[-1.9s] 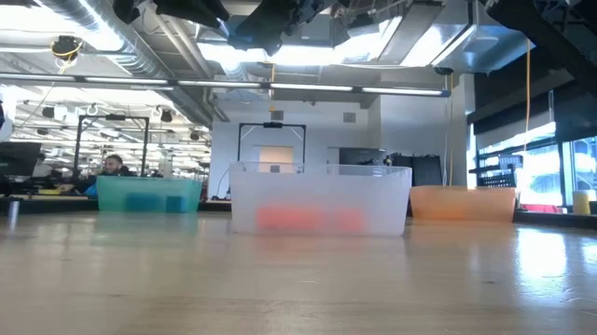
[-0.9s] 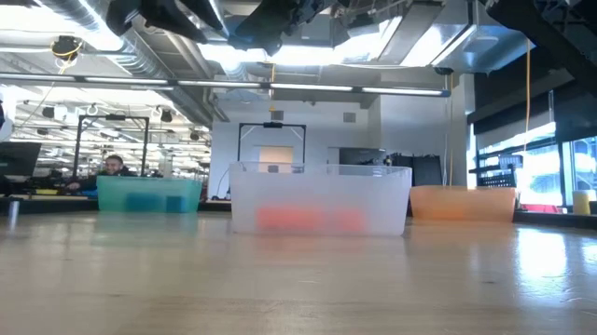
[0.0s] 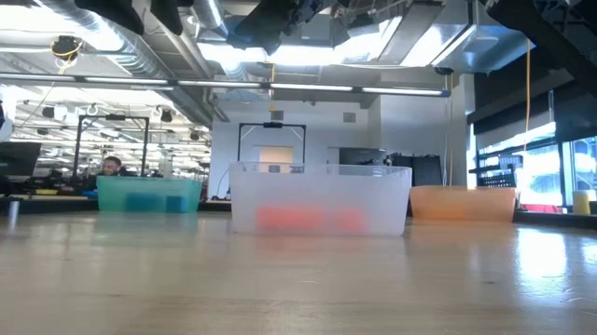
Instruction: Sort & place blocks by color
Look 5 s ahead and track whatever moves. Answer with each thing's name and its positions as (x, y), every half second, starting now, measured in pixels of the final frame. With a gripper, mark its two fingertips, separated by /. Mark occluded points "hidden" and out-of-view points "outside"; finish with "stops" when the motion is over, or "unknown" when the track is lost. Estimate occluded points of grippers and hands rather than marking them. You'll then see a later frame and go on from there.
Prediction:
robot's left gripper: (178, 29)/(144, 29) (197, 14)/(168, 14) (216, 32)/(200, 45) (230, 21)/(218, 36) (249, 29)/(237, 46) (252, 41)/(246, 49) (250, 42)/(246, 49) (229, 72)/(226, 77) (189, 113)/(190, 115) (166, 163)/(170, 165) (161, 192)/(167, 196)
robot's right gripper: (237, 34)/(234, 43) (237, 33)/(234, 43) (237, 33)/(234, 44) (237, 31)/(234, 42) (236, 29)/(233, 40) (235, 29)/(232, 40) (240, 29)/(236, 47) (298, 48)/(298, 60) (316, 59)/(317, 70) stops

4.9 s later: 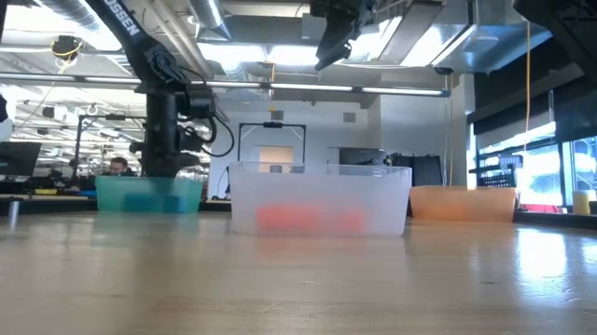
small orange block: hidden hidden hidden hidden hidden hidden hidden hidden (371, 163) (384, 147) (413, 151)
robot's left gripper: (161, 191)/(167, 194) (167, 187)/(175, 191) (190, 137)/(198, 137) (188, 94)/(195, 92) stops
robot's right gripper: (317, 59)/(316, 69) (317, 59)/(316, 69) (323, 81)/(333, 89) (324, 137)/(341, 142) (329, 188)/(346, 192) (327, 204)/(344, 207) (328, 215)/(343, 216) (333, 213)/(342, 214) (353, 186)/(361, 187) (372, 149)/(380, 150) (415, 137)/(424, 137)

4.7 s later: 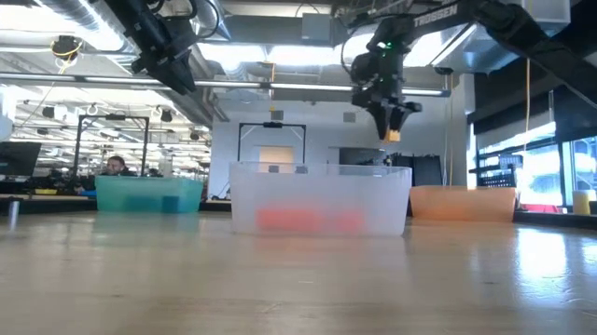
small orange block: (392, 136) (428, 162) (446, 181) hidden hidden hidden hidden hidden hidden hidden hidden
robot's left gripper: (186, 93)/(194, 90) (185, 93)/(193, 91) (185, 93)/(193, 91) (185, 93)/(193, 91) (185, 93)/(193, 91) (188, 98)/(196, 97) (241, 127)/(241, 127) (263, 173)/(265, 173) (268, 193)/(271, 194) (264, 199)/(268, 200) (277, 204)/(281, 205)
robot's right gripper: (381, 140)/(389, 141) (427, 152)/(436, 152) (439, 190)/(449, 189) (435, 192)/(451, 191) (392, 168)/(407, 172) (315, 120)/(326, 133) (317, 108)/(324, 124) (329, 101)/(336, 116) stops

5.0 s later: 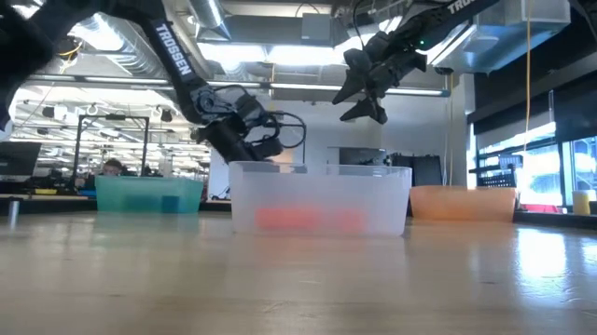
robot's left gripper: (277, 204)/(281, 205) (291, 191)/(295, 190) (267, 138)/(269, 138) (253, 114)/(255, 114) stops
robot's right gripper: (332, 104)/(340, 119) (332, 104)/(340, 119) (334, 124)/(336, 125) (336, 166)/(327, 161) (320, 192)/(309, 184) (321, 208)/(308, 200) (329, 218)/(317, 211) (353, 212)/(340, 208) (349, 207)/(333, 202) (346, 219)/(330, 213) (342, 217)/(332, 214)

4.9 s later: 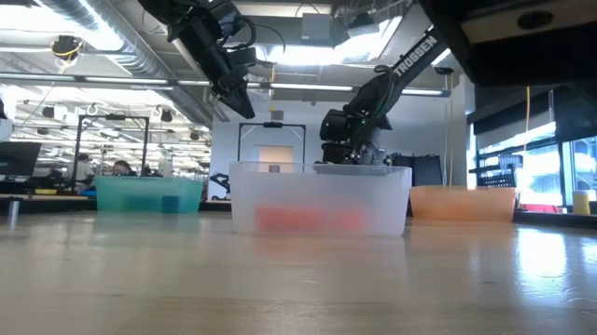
long orange block: hidden hidden (397, 147) (418, 141) (446, 176) (451, 198) (451, 210) stops
robot's left gripper: (250, 117)/(253, 116) (250, 116)/(253, 117) (250, 116)/(252, 117) (250, 116)/(252, 117) (248, 117)/(250, 118) (248, 117)/(250, 118) (241, 112)/(244, 115) (233, 81)/(233, 81) (201, 55)/(201, 55) (147, 9)/(147, 9) outside
robot's right gripper: (343, 218)/(331, 213) (355, 210)/(347, 209) (376, 165)/(373, 168) (408, 138)/(407, 141) (444, 179)/(445, 182) (444, 201)/(443, 202) (428, 166)/(430, 175) (410, 55)/(407, 71) (419, 27)/(414, 42) (441, 8)/(441, 8) outside

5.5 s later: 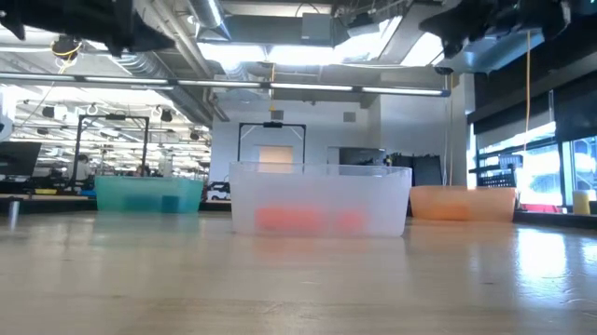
robot's left gripper: (174, 39)/(174, 39) (188, 75)/(188, 75) (187, 73)/(187, 73) (188, 71)/(188, 71) (185, 99)/(185, 99) (179, 125)/(179, 125) (179, 126)/(179, 126) (178, 109)/(178, 109) (164, 44)/(164, 44) stops
robot's right gripper: (420, 24)/(420, 24) (419, 66)/(419, 66) (445, 73)/(445, 73) (443, 109)/(443, 109) (444, 117)/(444, 117) (444, 116)/(444, 116) (444, 116)/(444, 116) (456, 78)/(456, 78) (492, 33)/(492, 33) (502, 25)/(501, 26) (501, 25)/(501, 25)

